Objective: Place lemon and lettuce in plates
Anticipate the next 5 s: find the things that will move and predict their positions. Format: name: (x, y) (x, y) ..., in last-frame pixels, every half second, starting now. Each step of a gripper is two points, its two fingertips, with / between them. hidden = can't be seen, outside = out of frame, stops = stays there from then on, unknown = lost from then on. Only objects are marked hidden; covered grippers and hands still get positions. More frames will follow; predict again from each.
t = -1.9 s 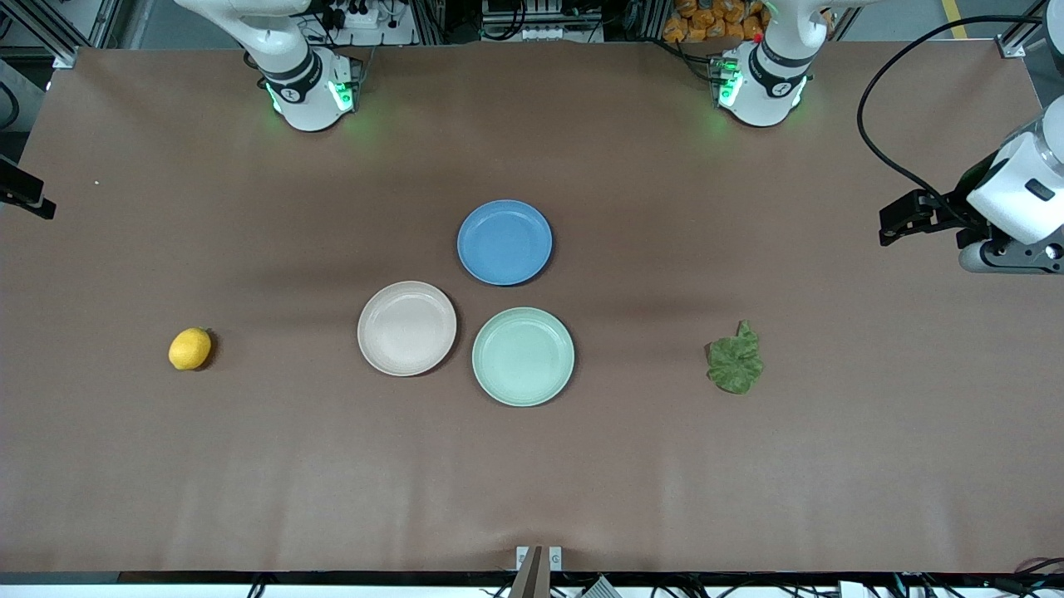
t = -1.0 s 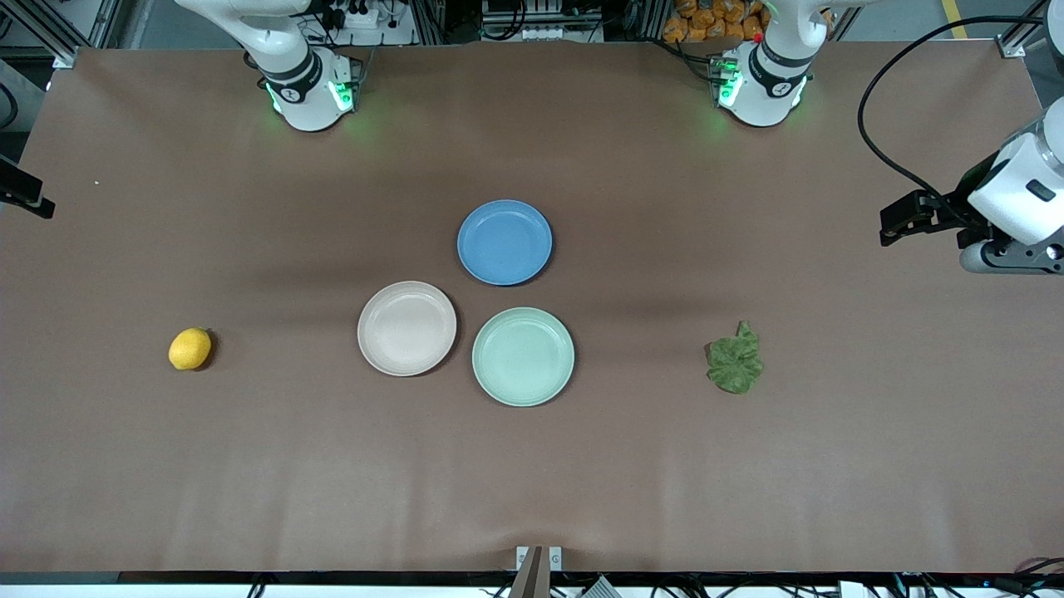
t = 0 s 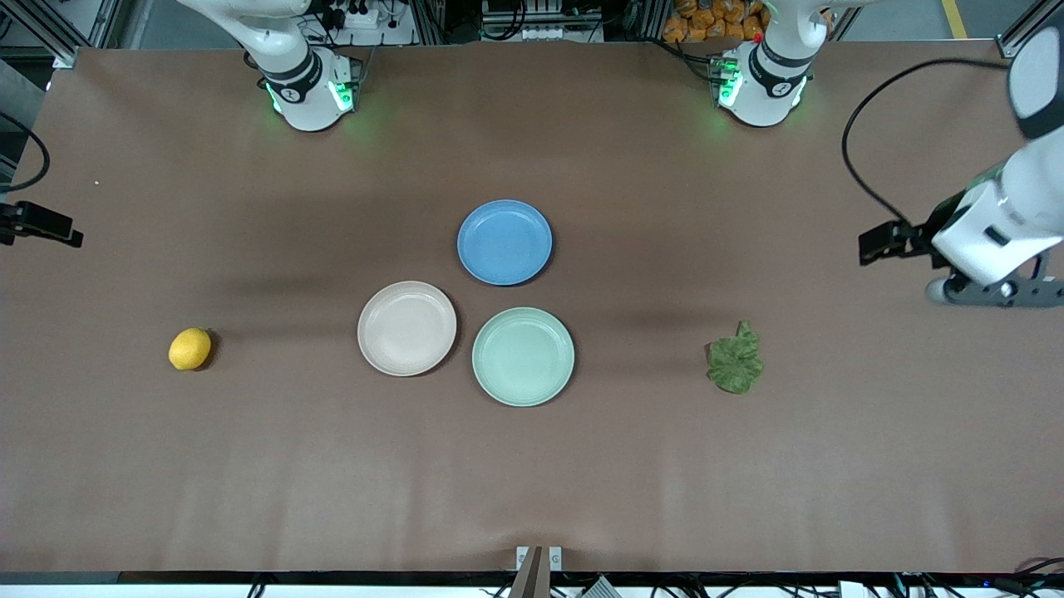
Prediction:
green lettuce leaf: (735, 360) (735, 360) (735, 360) (735, 360) (735, 360) (735, 360) (735, 360) (735, 360) (735, 360) (734, 364) (703, 358)
robot's left gripper: (863, 261)/(929, 262) (820, 295)/(880, 296) (789, 332)/(844, 331) (747, 358)/(796, 355) (720, 371)/(766, 368) (706, 375)/(750, 372) (707, 377)/(751, 374) (719, 380)/(744, 378) (731, 381)/(734, 381) (737, 384)/(739, 384) (704, 381)/(705, 381)
robot's right gripper: (17, 240)/(80, 241) (46, 253)/(101, 257) (66, 265)/(117, 269) (86, 281)/(134, 287) (105, 296)/(150, 306) (122, 302)/(164, 316) (141, 319)/(182, 332) (162, 335)/(201, 347) (171, 338)/(209, 350) (173, 340)/(209, 351) (179, 344)/(207, 351)

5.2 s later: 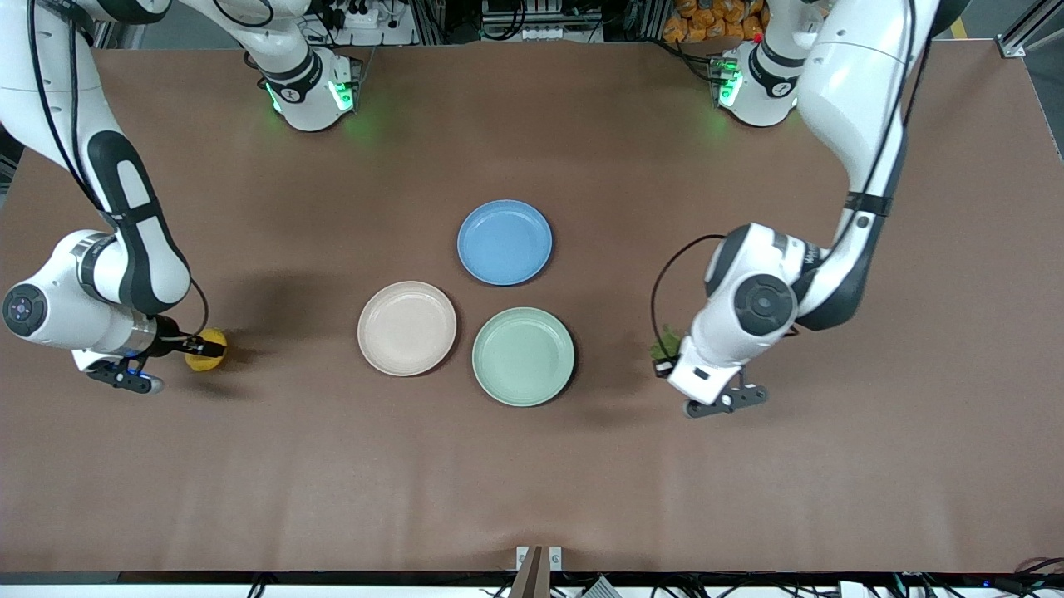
yellow lemon: (206, 349) (232, 349) (262, 350) (299, 348) (346, 345) (393, 343) stops
green lettuce leaf: (678, 352) (621, 343) (585, 342) (562, 346) (557, 350) (552, 353) (538, 366) (531, 372) stops
robot's left gripper: (675, 374)/(677, 374) (623, 361)/(624, 360) (590, 355)/(592, 354) (565, 361)/(566, 360) (558, 370)/(559, 369) (553, 373)/(555, 372) (545, 381)/(563, 370) (542, 384)/(580, 365) (561, 377)/(602, 361) (596, 377)/(640, 365) (636, 380)/(682, 373)
robot's right gripper: (195, 343)/(222, 351) (220, 343)/(245, 351) (254, 343)/(279, 354) (290, 340)/(314, 354) (354, 341)/(377, 359) (382, 334)/(404, 353) (391, 327)/(422, 353) (355, 339)/(386, 365) (309, 346)/(343, 369) (251, 351)/(288, 368) (216, 354)/(257, 364)

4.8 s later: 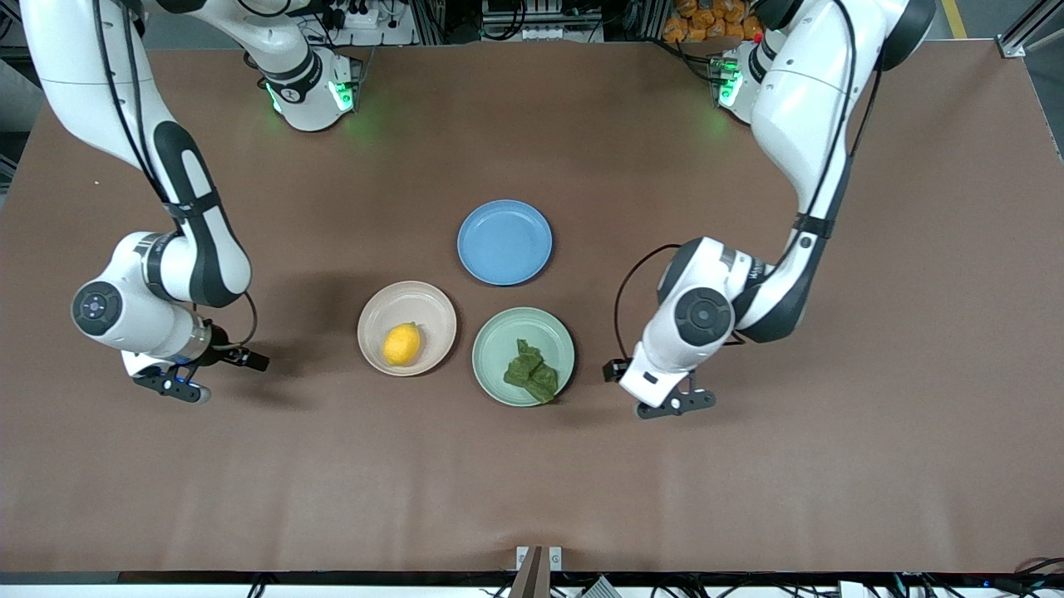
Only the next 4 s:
robot's left gripper: (617, 378)/(663, 370) (659, 382)/(706, 377) (705, 385)/(754, 384) (760, 385)/(810, 383) (799, 366)/(852, 363) (840, 319)/(901, 316) (870, 260)/(937, 259) (887, 225)/(958, 224) (882, 238)/(952, 237)
robot's right gripper: (224, 352)/(263, 365) (206, 353)/(250, 361) (203, 336)/(248, 342) (156, 299)/(203, 302) (142, 274)/(191, 277) (70, 245)/(128, 248) (9, 217)/(76, 222) outside/(57, 198) (3, 189)/(79, 183)

